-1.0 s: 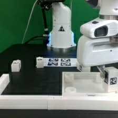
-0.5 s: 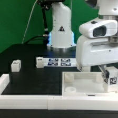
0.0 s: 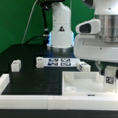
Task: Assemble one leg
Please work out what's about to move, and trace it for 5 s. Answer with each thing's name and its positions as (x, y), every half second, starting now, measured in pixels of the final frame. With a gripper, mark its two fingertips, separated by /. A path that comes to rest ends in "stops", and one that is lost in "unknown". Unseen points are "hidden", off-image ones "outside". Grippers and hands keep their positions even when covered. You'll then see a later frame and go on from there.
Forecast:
white table leg with tags: (110, 80) (111, 80) (111, 81) (111, 81) (111, 81) (111, 81) (111, 81) (112, 82) stops
gripper: (105, 75)/(116, 76) (107, 74)/(114, 78) (104, 72)/outside (100, 76)/outside (102, 78)/outside (107, 77)/(117, 76) (106, 77)/(117, 77) (107, 75)/(115, 79) (109, 74)/(113, 79) (109, 72)/outside (104, 73)/outside

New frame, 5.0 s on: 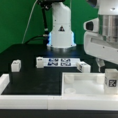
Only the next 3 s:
white square tabletop: (88, 86) (88, 86) (88, 86) (87, 85) (87, 84) (79, 80) (81, 83)
white table leg with tags: (112, 82) (112, 82) (111, 82) (110, 82) (108, 81) (98, 80) (99, 81)
gripper: (104, 73)/outside (102, 75)/outside (104, 76)/outside (108, 76)/outside (103, 75)/(114, 77) (94, 72)/(102, 76) (89, 70)/(104, 78)

